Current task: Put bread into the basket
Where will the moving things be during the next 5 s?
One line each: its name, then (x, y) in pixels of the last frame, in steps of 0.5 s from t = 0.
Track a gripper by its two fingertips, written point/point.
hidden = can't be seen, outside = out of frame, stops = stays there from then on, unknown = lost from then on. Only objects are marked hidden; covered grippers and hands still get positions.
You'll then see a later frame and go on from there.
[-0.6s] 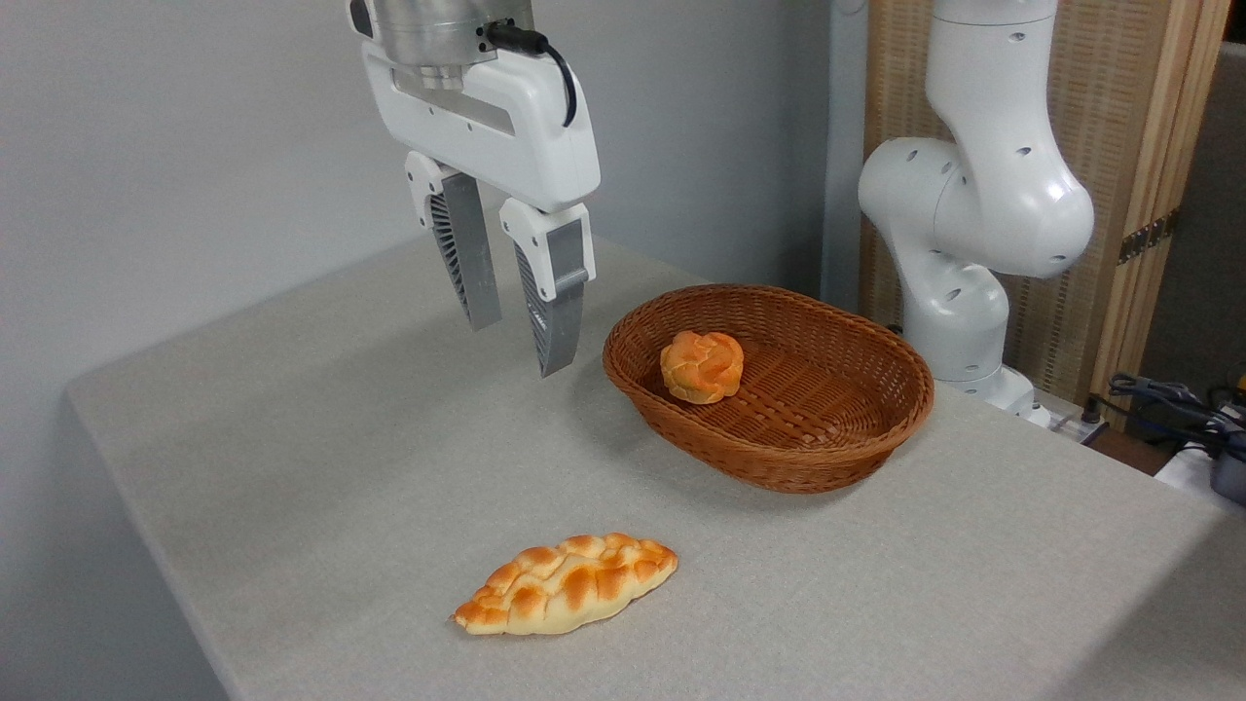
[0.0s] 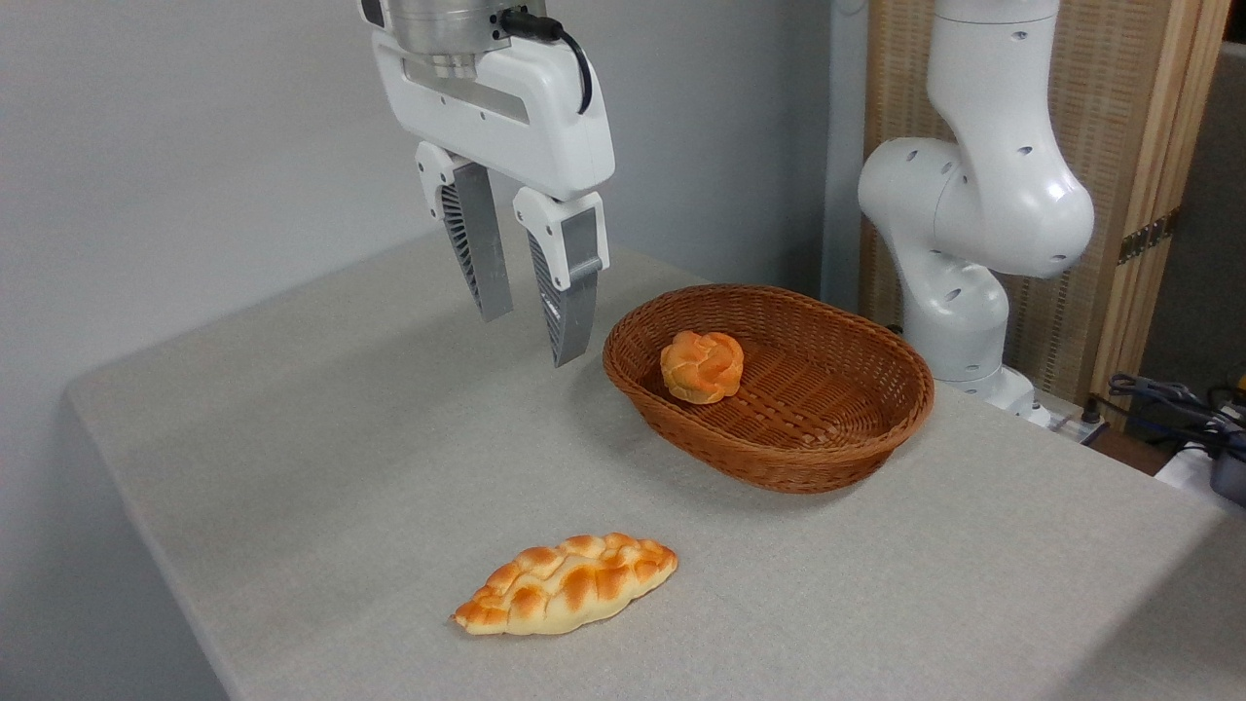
long braided bread: (567, 584) (567, 584) (567, 584) (566, 585) (562, 591) (557, 596) (555, 600) (555, 600) (575, 544) (650, 428) (761, 345)
white gripper with gray fingers: (498, 315)/(570, 360) (517, 374)/(578, 424) (536, 432)/(586, 488) (552, 485)/(593, 545) (558, 512)/(598, 572) (565, 540)/(603, 599) (568, 557)/(605, 615) (572, 563)/(600, 606) (597, 515)/(614, 535) (671, 396)/(687, 412) (781, 313)/(794, 327)

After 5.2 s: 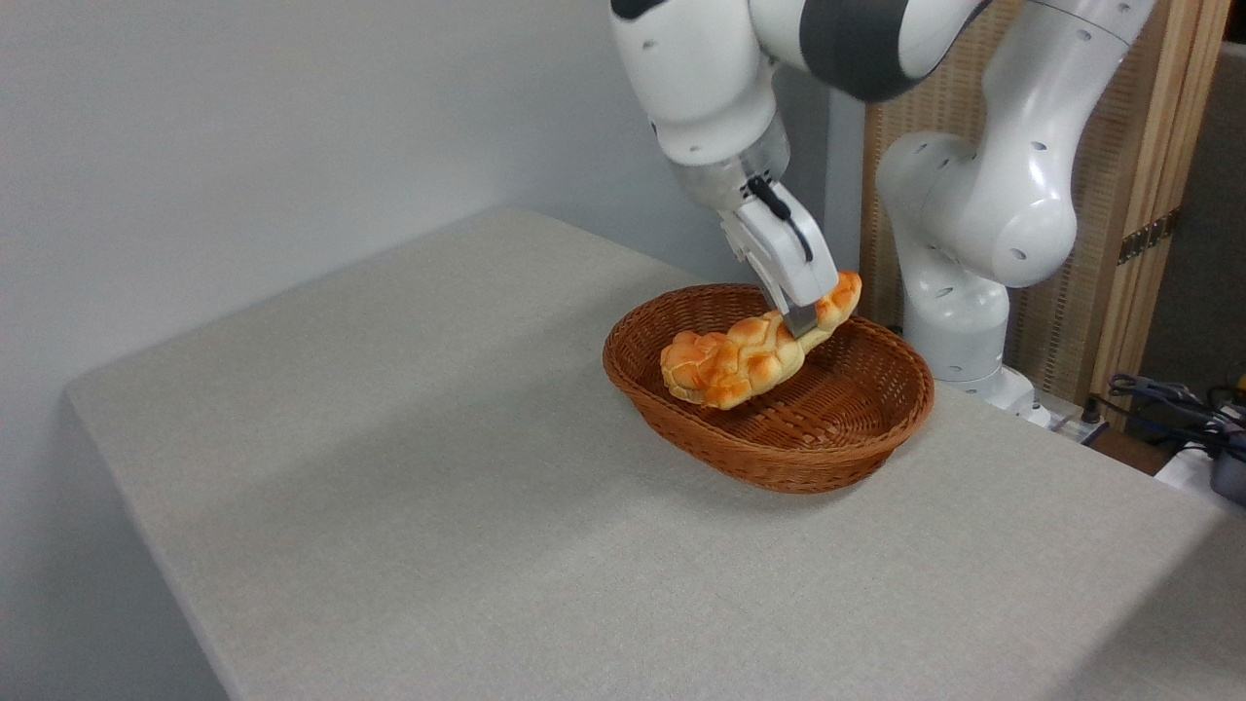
long braided bread: (775, 347) (788, 356) (818, 388) stops
white gripper with gray fingers: (794, 321)/(804, 333) (800, 331)/(810, 345) (777, 321)/(833, 362) (703, 282)/(761, 329) (628, 270)/(689, 320) (553, 296)/(614, 346) (492, 318)/(555, 366) (491, 320)/(553, 368) (489, 327)/(552, 375) (485, 335)/(547, 384) (481, 337)/(543, 387)

